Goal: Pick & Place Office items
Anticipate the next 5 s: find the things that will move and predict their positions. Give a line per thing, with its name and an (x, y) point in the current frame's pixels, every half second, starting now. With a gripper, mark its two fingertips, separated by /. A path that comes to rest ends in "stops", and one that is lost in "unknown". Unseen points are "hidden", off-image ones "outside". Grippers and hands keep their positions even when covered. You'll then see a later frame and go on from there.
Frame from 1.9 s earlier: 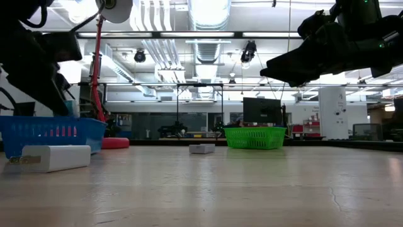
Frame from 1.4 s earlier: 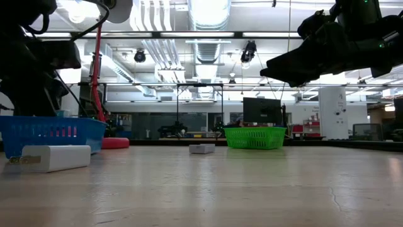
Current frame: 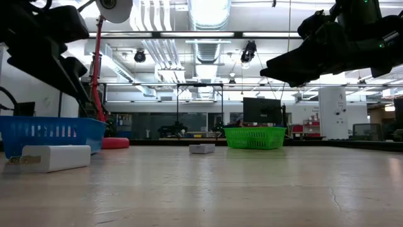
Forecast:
robot's left gripper: (86, 99)/(75, 94) (88, 88)/(75, 77) (57, 81)/(30, 62) (28, 36)/outside outside outside outside outside outside outside outside
robot's right gripper: (265, 65)/(260, 74) (265, 65)/(260, 74) (265, 65)/(260, 74) (265, 65)/(260, 74) (265, 65)/(260, 75) (267, 69)/(262, 78) (268, 73)/(263, 82) (269, 77)/(264, 86) (271, 82)/(266, 91) stops

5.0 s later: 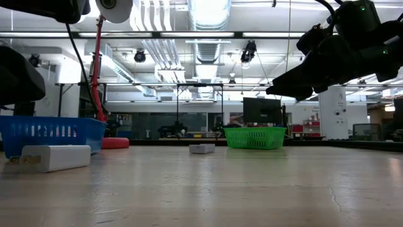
pink charger: hidden hidden hidden (9, 95) (26, 15) hidden hidden hidden hidden (99, 19) (98, 33)
robot's left gripper: outside outside outside outside (61, 20)/outside outside outside outside (118, 0)/outside (106, 24)/(97, 18) (108, 34)/(100, 28)
robot's right gripper: (272, 84)/(266, 92) (272, 84)/(266, 92) (271, 83)/(266, 92) (271, 82)/(266, 91) (270, 78)/(265, 88) stops

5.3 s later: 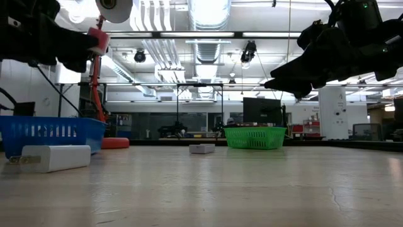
pink charger: (98, 42) (95, 52) (94, 68) (85, 80) (79, 88) (77, 99) (80, 112) (74, 124) stops
robot's left gripper: (105, 46)/(98, 41) (102, 58)/(95, 54) (100, 73)/(94, 69) (90, 87)/(85, 83) (84, 94)/(78, 90) (79, 105)/(73, 103) (79, 119)/(71, 118) (72, 134)/(63, 133) (76, 127)/(63, 125) (82, 116)/(68, 111) (118, 65)/(108, 57)
robot's right gripper: (270, 76)/(264, 86) (270, 76)/(264, 86) (270, 76)/(265, 87) (270, 76)/(265, 87) (270, 76)/(265, 87) (270, 76)/(265, 87) (270, 75)/(265, 87) (270, 75)/(265, 87) (270, 76)/(265, 87) (273, 88)/(268, 97) (263, 89)/(260, 92)

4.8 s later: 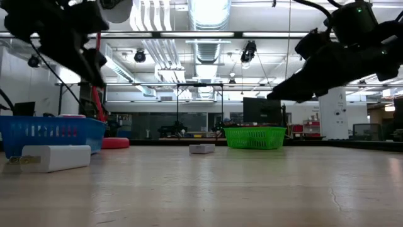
small flat white box: (202, 149) (202, 149) (202, 149) (202, 149) (202, 148) (201, 147) (200, 145) (200, 147) (201, 149) (186, 138) (160, 118)
robot's left gripper: (103, 88)/(92, 83) (130, 49)/(119, 40) (129, 54)/(119, 47) (127, 49)/(115, 42) (124, 42)/(114, 35) (124, 43)/(114, 36) (124, 43)/(114, 36) (124, 43)/(113, 36) (126, 44)/(117, 39) (124, 22)/(116, 15) (118, 10)/(110, 3)
robot's right gripper: (273, 92)/(267, 99) (251, 90)/(249, 87) (244, 137)/(234, 127) (218, 121)/(201, 117) (212, 122)/(194, 118) (216, 145)/(196, 140) (212, 156)/(192, 152) (208, 156)/(196, 154) (204, 157)/(197, 156) (195, 152)/(187, 153) (169, 128)/(161, 131)

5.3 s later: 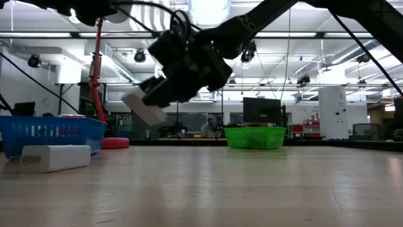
small flat white box: (144, 107) (133, 98) (135, 94) (159, 95) (189, 99) (211, 104) (228, 109) (238, 117) (247, 124) (248, 128) (248, 131)
robot's left gripper: (117, 11)/(109, 4) (114, 3)/outside stops
robot's right gripper: (145, 99)/(136, 104) (119, 72)/(110, 77) (128, 95)/(126, 97) (151, 91)/(154, 91) (188, 93)/(193, 93) (213, 101)/(217, 100) (223, 107)/(228, 105) (236, 111)/(241, 110) (242, 120)/(246, 119) (245, 126)/(249, 126) (246, 127)/(250, 127)

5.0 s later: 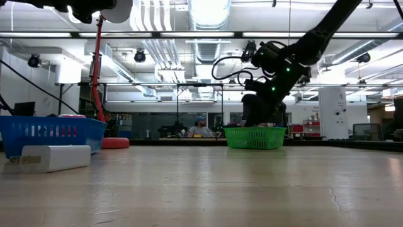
robot's left gripper: (114, 3)/outside (114, 3)/outside (114, 3)/outside (114, 3)/outside (114, 3)/outside (113, 4)/outside (114, 5)/outside (113, 6)/outside (120, 16)/(108, 9) (118, 42)/(103, 34) (90, 56)/(68, 40)
robot's right gripper: (246, 127)/(250, 127) (249, 128)/(253, 128) (249, 128)/(253, 128) (243, 126)/(253, 126) (233, 114)/(244, 115) (217, 90)/(227, 91) (204, 68)/(211, 70) (226, 44)/(227, 49) (267, 34)/(264, 41) (278, 33)/(272, 39) (282, 38)/(275, 44)

